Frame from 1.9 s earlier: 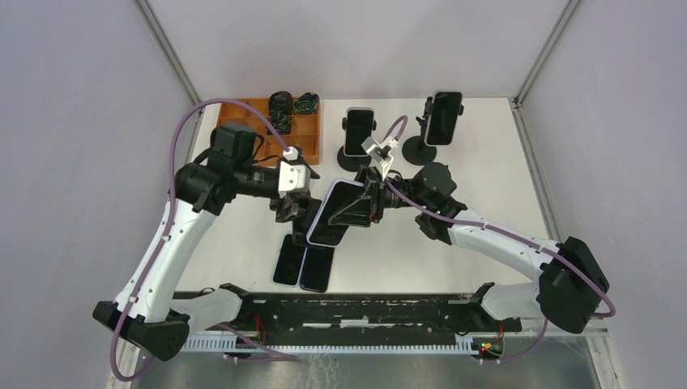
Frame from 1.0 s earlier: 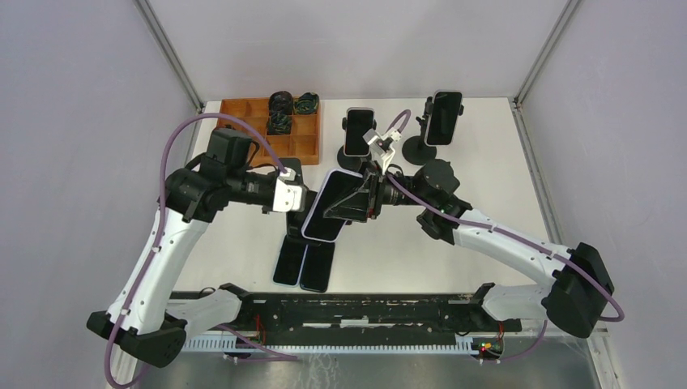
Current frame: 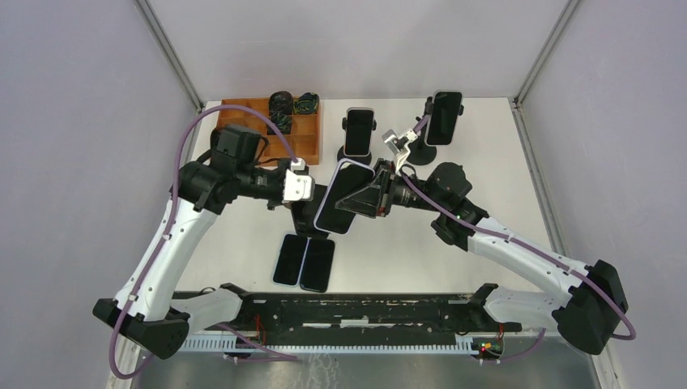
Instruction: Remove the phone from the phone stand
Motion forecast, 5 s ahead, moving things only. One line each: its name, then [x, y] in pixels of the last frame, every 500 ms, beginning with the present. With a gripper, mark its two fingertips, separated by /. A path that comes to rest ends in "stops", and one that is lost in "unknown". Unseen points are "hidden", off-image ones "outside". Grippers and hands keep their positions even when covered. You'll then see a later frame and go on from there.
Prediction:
phone with lavender case: [343, 197] [352, 198] [365, 221] [378, 243] [370, 257] [360, 260] [360, 260] [342, 263] stops
black folding phone stand: [309, 212] [315, 209] [317, 200] [319, 190] [320, 186] [320, 187] [321, 188] [321, 189] [323, 198] [324, 207] [334, 205]
robot's left gripper: [314, 195]/[313, 196] [319, 192]/[319, 194] [313, 195]/[313, 197] [314, 172]/[315, 174] [314, 175]/[314, 177] [314, 177]/[315, 179] [315, 179]/[315, 181] [315, 179]/[315, 181] [318, 188]/[318, 190] [320, 199]/[320, 201] [322, 203]/[321, 205]
robot's right gripper: [336, 201]/[337, 196] [345, 198]/[345, 195] [354, 194]/[354, 192] [372, 218]/[373, 216] [368, 258]/[370, 259] [342, 248]/[361, 250] [361, 253]/[382, 250] [340, 266]/[356, 263] [350, 230]/[368, 224] [345, 214]/[346, 203] [327, 214]/[327, 213]

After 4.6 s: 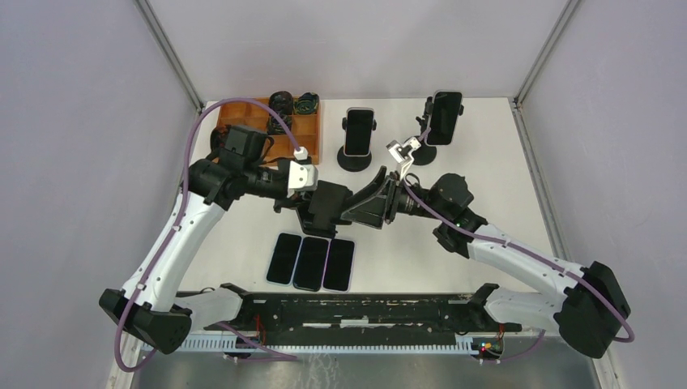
black folding phone stand: [324, 208] [335, 204] [355, 198] [369, 208] stops
black phone with grey rim: [359, 131] [359, 131] [359, 131] [359, 131] [359, 131] [359, 131] [359, 131] [359, 131] [355, 131] [352, 122] [351, 105]
black round-base clamp stand: [355, 146] [355, 146] [355, 146] [355, 146] [355, 146] [355, 146] [355, 146] [355, 146] [353, 145] [353, 138] [347, 127]
robot's left gripper: [320, 200]/[320, 202] [322, 199]/[321, 208] [315, 169]/[316, 205] [309, 167]/[315, 200] [307, 170]/[313, 204] [307, 167]/[314, 201] [308, 162]/[319, 194] [308, 167]/[318, 199] [308, 173]/[318, 205] [307, 176]/[317, 208] [298, 149]/[315, 176]
robot's right gripper: [341, 214]/[341, 204] [327, 213]/[327, 213] [360, 195]/[360, 195] [371, 211]/[371, 210] [369, 207]/[369, 205] [376, 207]/[386, 183] [368, 136]/[387, 114] [362, 127]/[382, 112] [353, 118]/[362, 110] [355, 113]/[357, 112] [363, 87]/[364, 87]

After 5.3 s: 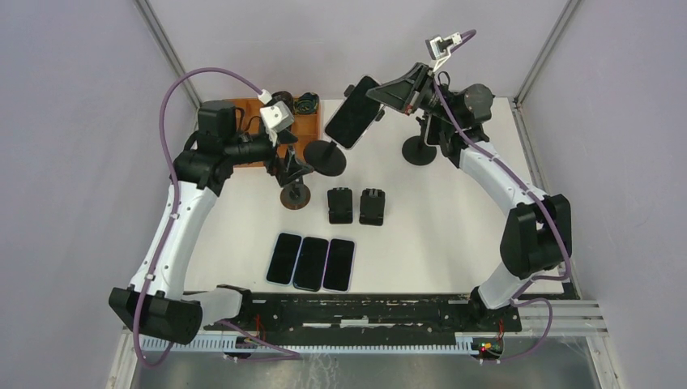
black phone with grey rim: [353, 112] [332, 140] [322, 160] [319, 173] [320, 180] [317, 191] [315, 193] [315, 198] [320, 199] [324, 201] [327, 202]
black round-base clamp stand: [336, 138] [314, 167] [305, 183] [302, 191] [300, 196] [295, 205] stops
robot's left gripper: [299, 140]/[313, 167] [312, 147]/[320, 176] [320, 157]/[321, 175] [323, 175]/[323, 181] [321, 182]/[321, 187] [317, 194]/[317, 199] [317, 192]/[316, 197] [314, 194]/[313, 200] [315, 196]/[314, 203] stops
robot's right gripper: [367, 91]/[367, 90] [339, 119]/[337, 118] [329, 137]/[328, 135] [327, 151]/[326, 149] [328, 158]/[325, 150] [333, 169]/[329, 156] [328, 176]/[325, 168] [326, 175]/[325, 172] [330, 174]/[329, 171] [334, 176]/[333, 173] [337, 178]/[336, 175]

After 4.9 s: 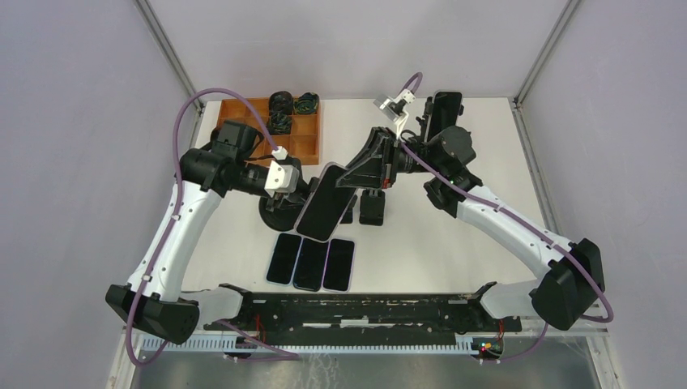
black phone with grey rim: [326, 202] [328, 201] [326, 204] [324, 207] [323, 205] [319, 206] [322, 202] [335, 184] [353, 160] [370, 173] [390, 248]
black round-base clamp stand: [296, 205] [296, 206] [293, 210] [290, 213] [290, 211] [289, 212] [292, 209] [291, 212] [284, 220] [283, 216] [286, 210]
robot's left gripper: [318, 199]/[317, 205] [318, 204]/[316, 210] [315, 207]/[314, 213] [311, 208]/[309, 214] [312, 206]/[310, 212] [310, 207]/[309, 214] [312, 208]/[311, 214] [315, 204]/[314, 210] [303, 223]/[302, 229] [303, 212]/[302, 219] [307, 205]/[306, 212]
robot's right gripper: [337, 177]/[336, 175] [339, 179]/[338, 176] [343, 175]/[341, 169] [340, 190]/[338, 170] [332, 199]/[327, 184] [328, 190]/[325, 183] [330, 181]/[329, 178] [337, 173]/[336, 171] [373, 137]/[372, 133] [378, 151]/[379, 149] [392, 244]/[394, 243]

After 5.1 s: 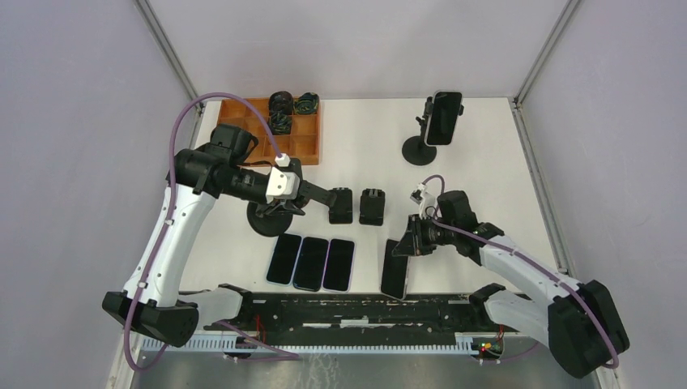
black phone with grey rim: [395, 269] [382, 259] stops
robot's right gripper: [393, 252]/[395, 251] [379, 242]/[386, 243] [381, 219]/[403, 216] [371, 174]/[385, 166] [326, 195]/[332, 183] [314, 198]/[317, 189] [314, 211]/[314, 198] [315, 210]/[314, 187] [313, 207]/[313, 197] [316, 218]/[315, 204] [314, 221]/[314, 213]

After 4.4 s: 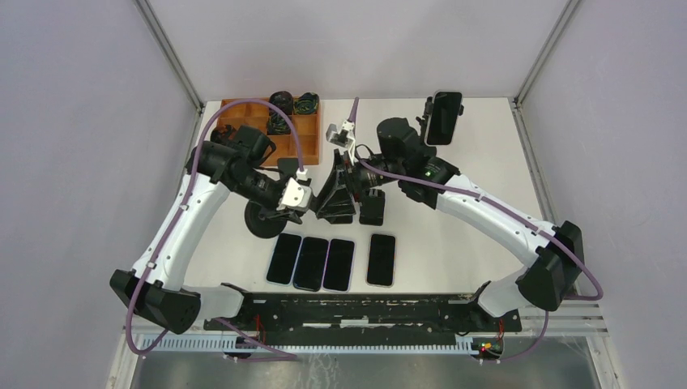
black round-base clamp stand: [283, 214] [295, 216] [309, 204] [330, 143] [347, 144] stops
robot's left gripper: [305, 215]/[303, 221] [307, 216]/[305, 222] [310, 168]/[307, 205] [300, 153]/[307, 188] [299, 150]/[312, 182] [298, 151]/[315, 179] [292, 147]/[312, 174] [277, 129]/[303, 155] [278, 123]/[305, 146] [273, 133]/[302, 155] [287, 152]/[309, 177]
robot's right gripper: [316, 216]/[316, 203] [314, 222]/[314, 213] [320, 196]/[323, 191] [331, 126]/[336, 120] [343, 134]/[350, 131] [343, 131]/[349, 129] [338, 125]/[354, 121] [356, 96]/[377, 85] [443, 104]/[473, 99] [444, 109]/[465, 112] [436, 99]/[453, 101]

